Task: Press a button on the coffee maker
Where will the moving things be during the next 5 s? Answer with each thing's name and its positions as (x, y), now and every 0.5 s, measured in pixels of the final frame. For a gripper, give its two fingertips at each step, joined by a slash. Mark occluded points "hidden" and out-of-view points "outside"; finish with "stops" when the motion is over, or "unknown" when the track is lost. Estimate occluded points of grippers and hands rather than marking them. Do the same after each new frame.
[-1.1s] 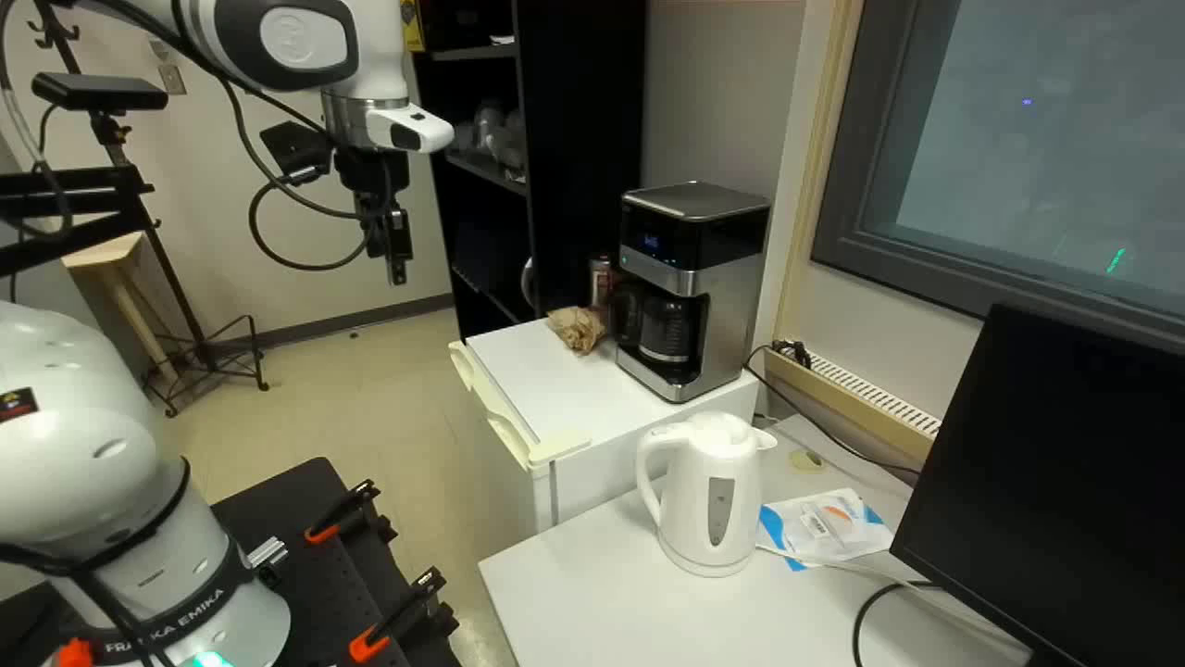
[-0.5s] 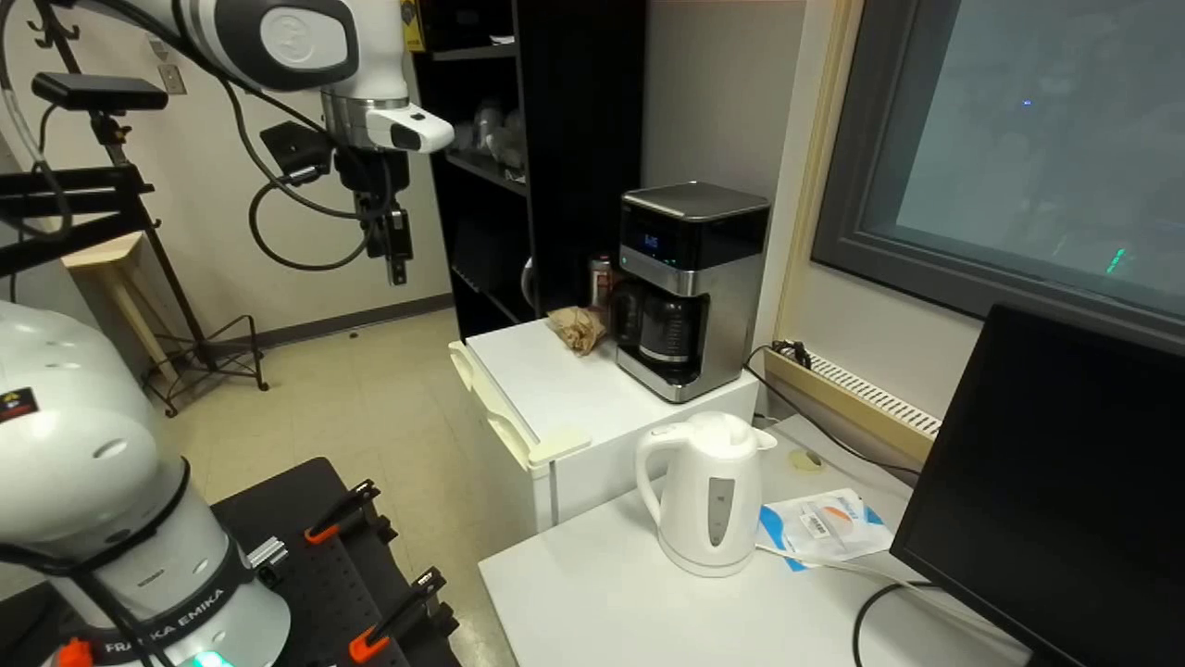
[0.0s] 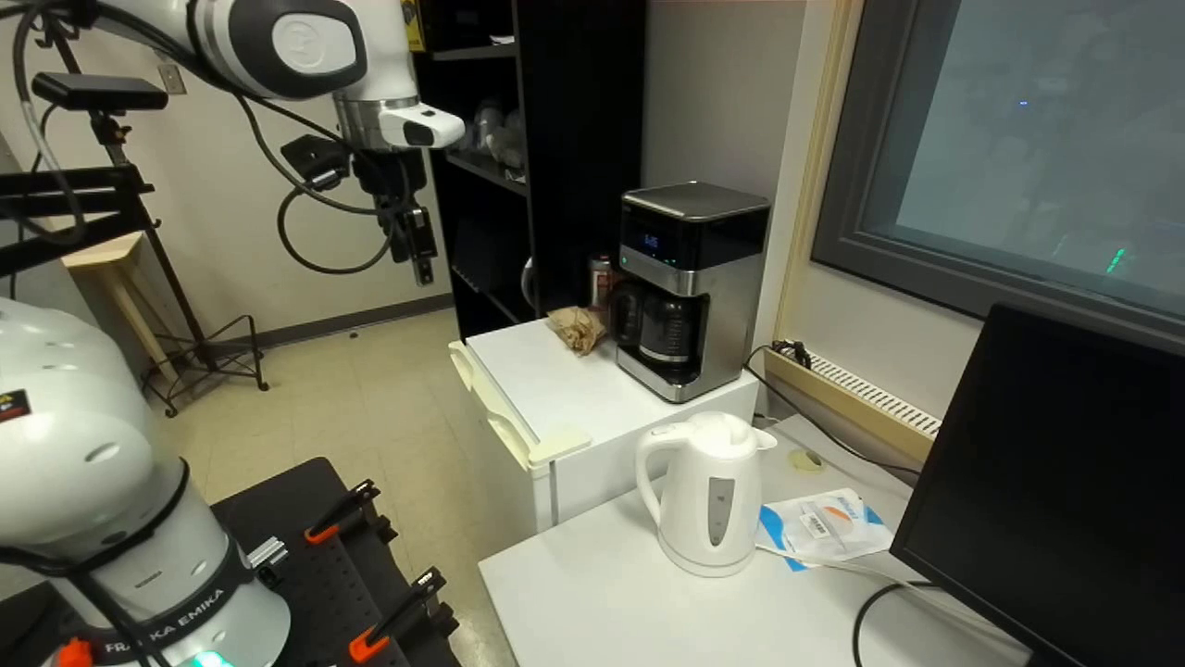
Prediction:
gripper: (429, 285)/(406, 263) (483, 280)/(460, 271) (527, 290)/(514, 291) (562, 287)/(560, 288) (595, 272)/(595, 273) (620, 272)/(619, 272) (639, 271)/(639, 271) (654, 270)/(654, 270) (667, 274)/(666, 274) stops

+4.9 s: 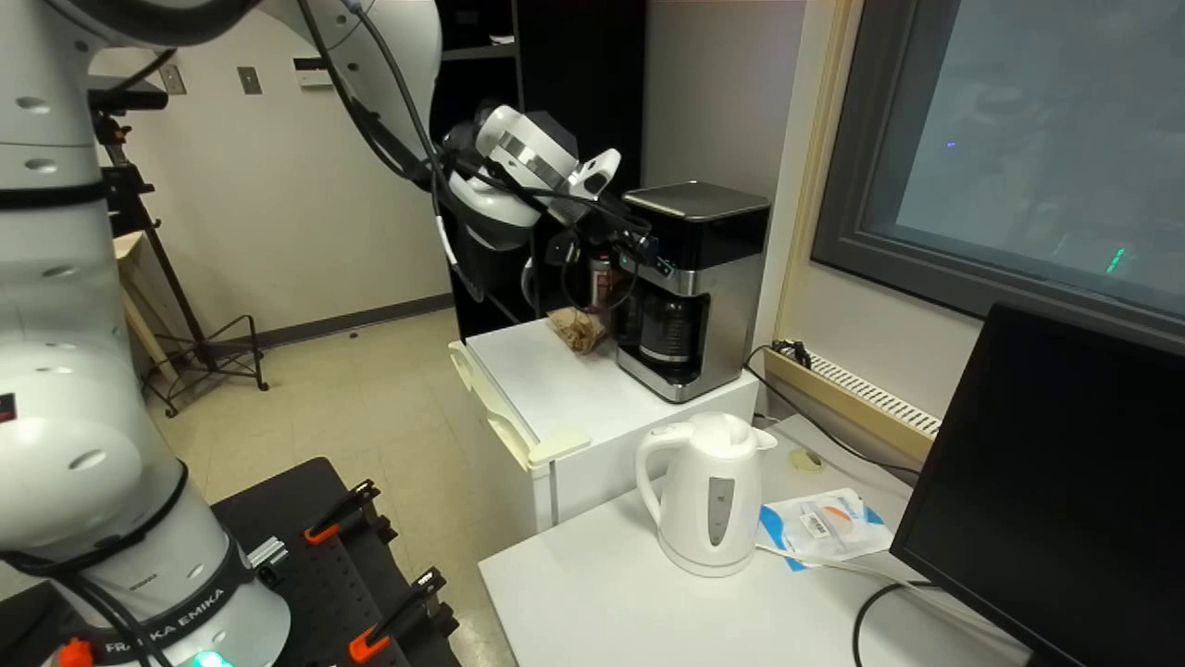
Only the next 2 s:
gripper: (669, 273)/(669, 273) (644, 270)/(643, 270) (604, 268)/(604, 268) (571, 274)/(570, 274) (547, 285)/(547, 285)

